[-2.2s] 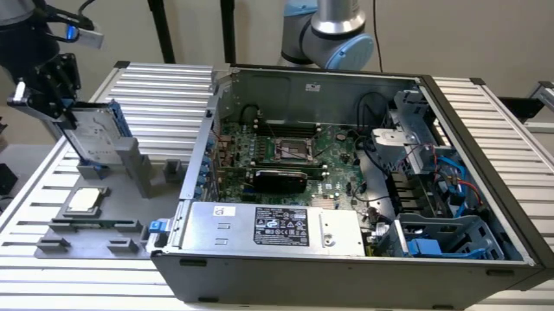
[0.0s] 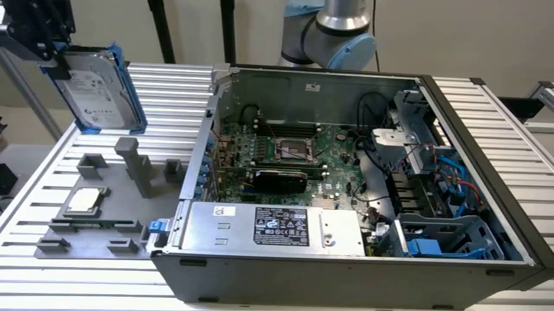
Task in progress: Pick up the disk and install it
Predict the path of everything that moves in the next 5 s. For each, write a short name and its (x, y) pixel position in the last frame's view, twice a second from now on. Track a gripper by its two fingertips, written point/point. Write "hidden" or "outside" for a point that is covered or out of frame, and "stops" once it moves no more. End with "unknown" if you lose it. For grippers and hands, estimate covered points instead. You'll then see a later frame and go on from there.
hard disk in blue caddy: (97, 90) (105, 80) (113, 69) (122, 60) (135, 58) (149, 56) (165, 56) (183, 58) (200, 60) (219, 62) (237, 64)
gripper: (75, 76)/(75, 76) (86, 64)/(86, 64) (97, 53)/(97, 53) (110, 45)/(110, 45) (126, 40)/(126, 40) (144, 40)/(144, 40) (164, 41)/(164, 41) (183, 44)/(183, 44) (203, 47)/(203, 47) (223, 50)/(223, 50) (243, 53)/(243, 53)

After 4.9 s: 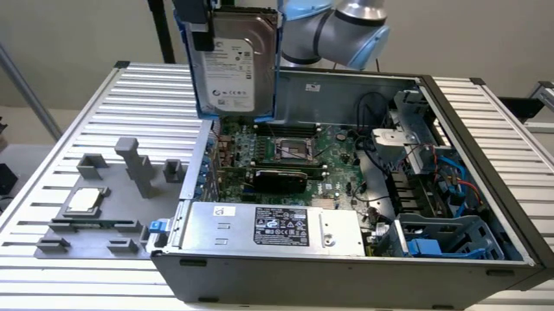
hard disk in blue caddy: (234, 64) (252, 66) (270, 70) (288, 74) (307, 80) (326, 86) (345, 92) (365, 99) (384, 107) (403, 115) (422, 124)
gripper: (239, 52)/(239, 52) (259, 55)/(259, 55) (279, 59)/(279, 59) (298, 64)/(298, 64) (316, 70)/(316, 70) (335, 76)/(335, 76) (354, 84)/(354, 84) (374, 91)/(374, 91) (394, 100)/(394, 100) (414, 109)/(414, 109) (431, 119)/(431, 119)

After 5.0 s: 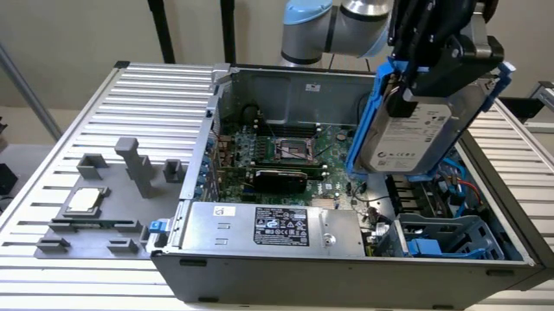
hard disk in blue caddy: (422, 124) (437, 135) (453, 146) (468, 158) (479, 166) (485, 170) (490, 173) (496, 177) (499, 179) stops
gripper: (431, 119)/(431, 119) (446, 131)/(446, 131) (462, 143)/(462, 143) (479, 157)/(479, 157) (499, 167)/(499, 167) (519, 173)/(519, 173) stops

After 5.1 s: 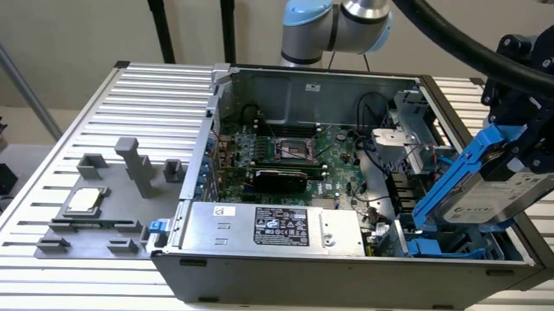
hard disk in blue caddy: (496, 182) (491, 185) (487, 187) (486, 188) (483, 188) (481, 187) (481, 188) stops
gripper: (515, 176)/(515, 176) (509, 179)/(509, 179) (505, 181)/(505, 181) (503, 182)/(503, 182) (500, 183)/(500, 183) stops

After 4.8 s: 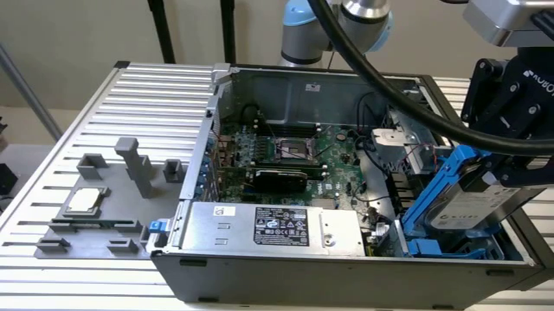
hard disk in blue caddy: (479, 192) (479, 191) (480, 191) (480, 190) (480, 191) (479, 193) (475, 195) (472, 196) (468, 199) (464, 202) (460, 206)
gripper: (495, 186)/(495, 186) (498, 182)/(498, 182) (498, 182)/(498, 182) (499, 184)/(499, 184) (500, 184)/(500, 184) (499, 187)/(499, 187) (495, 189)/(495, 189) (490, 187)/(490, 187) (485, 188)/(485, 188) (480, 193)/(480, 193) (475, 196)/(475, 196)

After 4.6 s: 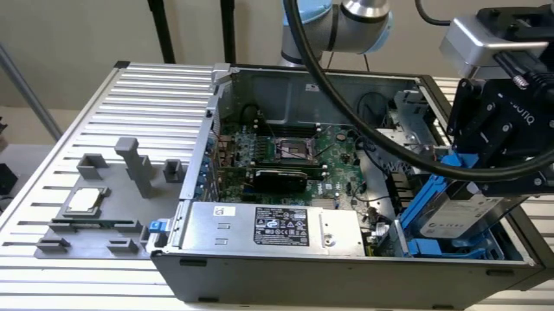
hard disk in blue caddy: (463, 203) (459, 207) (455, 211) (454, 214) (452, 218) (450, 221) (449, 224) (448, 227) (446, 229) stops
gripper: (479, 193)/(479, 193) (473, 197)/(473, 197) (466, 200)/(466, 200) (462, 204)/(462, 204) (459, 207)/(459, 207) (457, 209)/(457, 209) (457, 211)/(457, 211) (455, 214)/(455, 214) (452, 216)/(452, 216) stops

